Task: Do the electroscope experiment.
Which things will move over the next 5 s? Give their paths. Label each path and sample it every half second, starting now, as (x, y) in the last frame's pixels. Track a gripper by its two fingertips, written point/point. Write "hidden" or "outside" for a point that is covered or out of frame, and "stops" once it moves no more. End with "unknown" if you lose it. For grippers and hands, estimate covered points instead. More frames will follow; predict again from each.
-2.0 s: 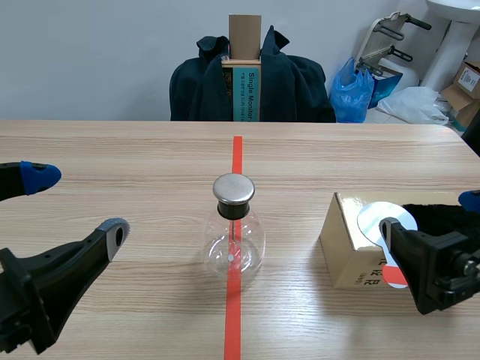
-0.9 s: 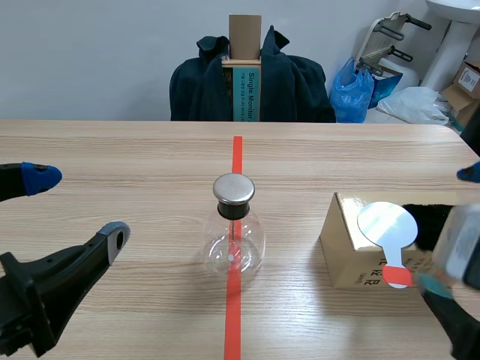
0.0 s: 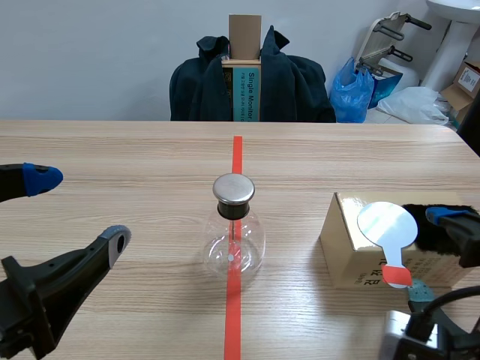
white plastic paddle with red-taped handle: (389, 237) (389, 237) (390, 236) (404, 222) (448, 182) hidden hidden hidden (323, 132) (309, 157) (289, 166)
robot's left gripper: (53, 178)/(115, 225) (53, 178)/(115, 225) (53, 178)/(115, 225) (53, 178)/(115, 225) (53, 178)/(115, 224) (65, 197)/(105, 231) (123, 227)/(123, 227) (167, 247)/(167, 247) (188, 247)/(188, 247) (188, 243)/(188, 243) (188, 243)/(188, 243)
robot's right gripper: (409, 285)/(431, 221) (385, 300)/(406, 237) (395, 282)/(403, 256) (405, 266)/(406, 264) outside outside outside (415, 4)/(417, 2) (339, 176)/(340, 174) (332, 183)/(332, 182) (312, 194)/(313, 193)

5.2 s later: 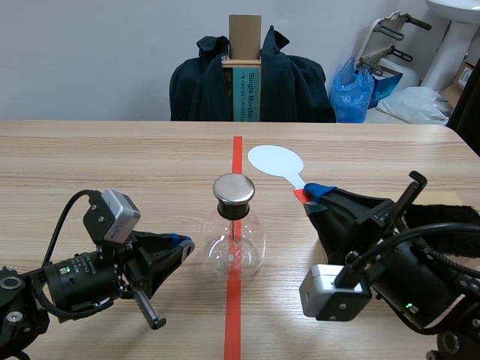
white plastic paddle with red-taped handle: (281, 169) (255, 188) (247, 191) (289, 169) (304, 165) (276, 176) (254, 187) (245, 194) (289, 169) (341, 135) (407, 56)
robot's right gripper: (307, 197)/(307, 196) (287, 215)/(287, 214) (283, 219)/(283, 218) (315, 195)/(315, 194) (336, 187)/(337, 186) (297, 206)/(298, 204) (284, 216)/(285, 215) (281, 221)/(281, 220) (314, 195)/(314, 194) (351, 163)/(352, 162) (471, 69)/(473, 67)

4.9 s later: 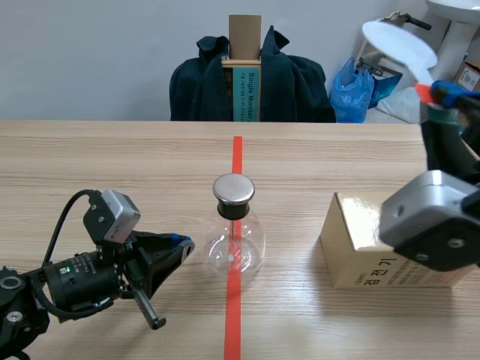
white plastic paddle with red-taped handle: (407, 56) hidden hidden hidden hidden (434, 236) (467, 234) (439, 234) (415, 235) (425, 235) (442, 235)
robot's left gripper: (188, 242)/(188, 242) (138, 229)/(138, 229) (106, 205)/(142, 283) stops
robot's right gripper: (439, 92)/(441, 90) outside outside outside (474, 265)/(475, 264) (445, 278)/(446, 277) (477, 274)/(478, 273) (455, 270)/(455, 269) (442, 271)/(443, 270) outside (455, 276)/(456, 275)

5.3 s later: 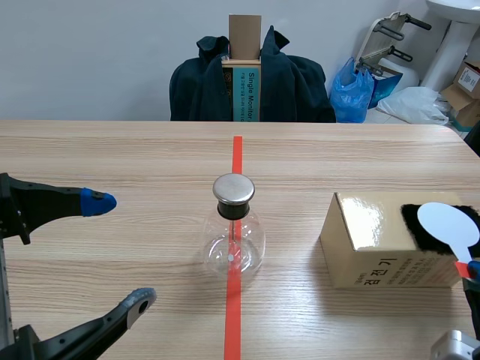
white plastic paddle with red-taped handle: (453, 236) (473, 183) hidden hidden hidden (343, 23) (308, 124) (301, 163) (259, 173) (237, 184) (245, 189)
robot's left gripper: (107, 204)/(144, 282) (107, 205)/(144, 283) (111, 226)/(140, 284) (162, 248)/(162, 248) (192, 243)/(192, 243) (195, 244)/(195, 244) stops
robot's right gripper: (472, 272)/(472, 271) outside outside outside outside (396, 19)/(397, 17) (315, 165)/(316, 164) (314, 189)/(314, 188) (279, 202)/(279, 201) (263, 214)/(263, 213) (267, 217)/(268, 216)

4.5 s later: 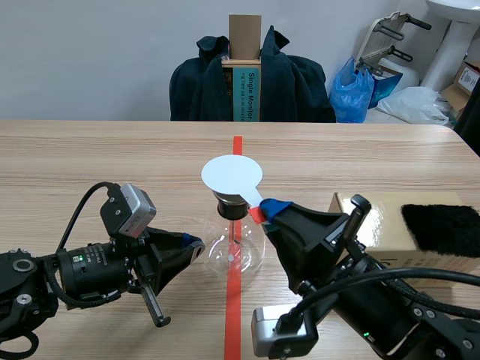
white plastic paddle with red-taped handle: (237, 184) (245, 189) (291, 169) (297, 168) (265, 180) (247, 186) (285, 170) (309, 165) (274, 174) (259, 179) (257, 180)
robot's right gripper: (263, 214)/(263, 213) (267, 217)/(268, 216) (315, 195)/(315, 194) (308, 197)/(309, 196) (272, 214)/(272, 213) (265, 219)/(265, 218) (312, 195)/(312, 194) (338, 189)/(338, 188) (288, 204)/(288, 203) (280, 209)/(280, 208) (280, 209)/(280, 208)

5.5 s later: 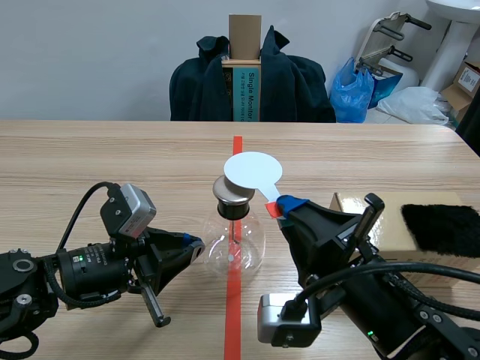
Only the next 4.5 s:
white plastic paddle with red-taped handle: (257, 180) (263, 177) (317, 164) (304, 167) (254, 182) (240, 189) (249, 184) (258, 180) (253, 182) (230, 195)
robot's right gripper: (280, 209)/(280, 208) (286, 206)/(286, 205) (331, 190)/(332, 189) (315, 194)/(315, 193) (273, 213)/(273, 212) (268, 217)/(268, 216) (323, 191)/(324, 191) (327, 191)/(328, 190) (275, 212)/(275, 211) (259, 224)/(259, 223)

